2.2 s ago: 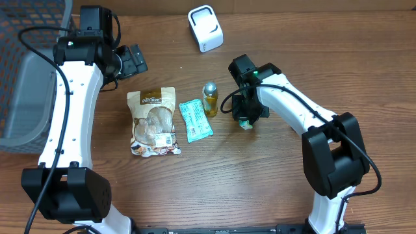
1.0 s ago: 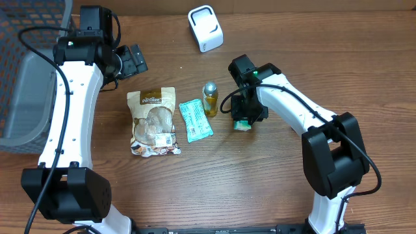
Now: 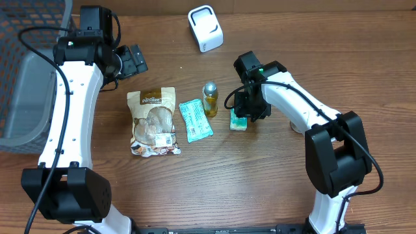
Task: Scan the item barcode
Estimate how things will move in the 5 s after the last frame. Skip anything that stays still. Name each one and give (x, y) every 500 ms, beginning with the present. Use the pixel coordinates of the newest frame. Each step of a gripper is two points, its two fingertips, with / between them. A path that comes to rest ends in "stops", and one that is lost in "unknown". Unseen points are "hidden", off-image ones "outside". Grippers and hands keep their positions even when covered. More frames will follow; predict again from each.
small teal tissue pack: (239, 119) (239, 119) (239, 119) (239, 119) (239, 119) (239, 119) (239, 119) (239, 119) (236, 120) (228, 124) (221, 129)
robot's right gripper: (240, 116)/(250, 117) (237, 115)/(253, 117) (241, 116)/(251, 118) (241, 118)/(250, 120) (240, 120)/(248, 121) (243, 117)/(251, 119) (242, 116)/(248, 117) (242, 119)/(247, 120) (243, 122)/(243, 122) (231, 123)/(231, 123) (229, 125)/(229, 125)

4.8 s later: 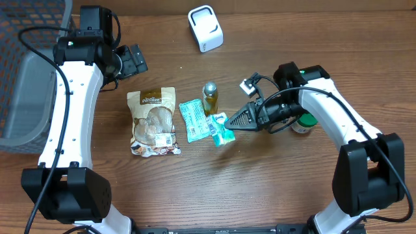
small teal tissue pack: (220, 129) (221, 129) (222, 129) (222, 129) (222, 129) (222, 129) (223, 132) (224, 134) (224, 137) (229, 137) (238, 135)
robot's right gripper: (227, 126)/(227, 126) (230, 126)/(230, 126) (230, 125)/(230, 125) (230, 125)/(230, 125) (230, 125)/(230, 125) (230, 125)/(230, 125) (230, 127)/(230, 127) (231, 131)/(231, 131) (230, 131)/(230, 131) (231, 137)/(231, 137) (246, 132)/(246, 132)

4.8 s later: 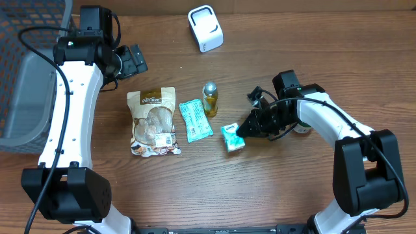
small teal tissue pack: (232, 137) (246, 131) (249, 130) (243, 128) (235, 125) (227, 122) (226, 125) (242, 130) (250, 55) (224, 7) hidden
robot's right gripper: (239, 134)/(239, 134) (255, 130)/(255, 130) (249, 128)/(259, 130) (253, 131)/(253, 131) (239, 122)/(239, 122) (229, 120)/(229, 120) (229, 122)/(229, 122) (246, 129)/(246, 129) (256, 52)/(256, 52) outside (213, 17)/(213, 17)

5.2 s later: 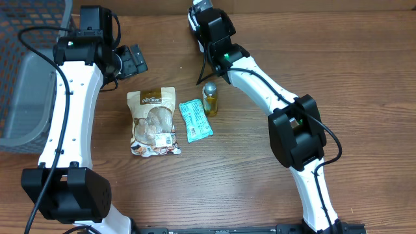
small teal tissue pack: hidden hidden (228, 30) (250, 82) (267, 112) (272, 115) stops
robot's right gripper: (213, 17)/(213, 17) (215, 13)/(215, 13) (237, 25)/(237, 25) (263, 94)/(263, 94) (269, 106)/(270, 107) (265, 105)/(280, 109) (252, 110)/(258, 112) (252, 121)/(252, 121) (263, 121)/(263, 121) (240, 105)/(265, 115) (228, 101)/(253, 113)

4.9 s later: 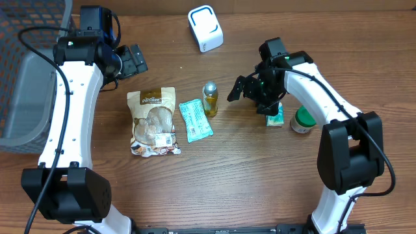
yellow liquid bottle with silver cap: (210, 99) (210, 99) (210, 99) (210, 99) (210, 99) (210, 100) (216, 99) (235, 105) (229, 123) (215, 141) (217, 151)
robot's right gripper: (230, 100)/(255, 112) (224, 103)/(247, 112) (217, 78)/(240, 84) (196, 88)/(225, 85) (199, 95)/(223, 92) (204, 95)/(217, 93) (211, 94)/(221, 94) (238, 96)/(248, 97) (230, 111)/(240, 112) (206, 132)/(212, 131) (224, 137)/(227, 136)

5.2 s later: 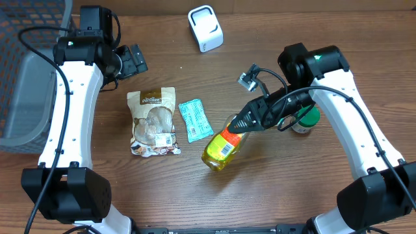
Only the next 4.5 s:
yellow liquid bottle with silver cap: (226, 142) (226, 142) (225, 142) (225, 142) (223, 137) (221, 130) (228, 126) (240, 121) stops
robot's right gripper: (231, 129)/(233, 128) (231, 129)/(233, 127) (231, 129)/(233, 127) (231, 129)/(233, 127) (230, 127)/(232, 126) (227, 117)/(230, 116) (229, 114)/(236, 114) (241, 111)/(249, 112) stops

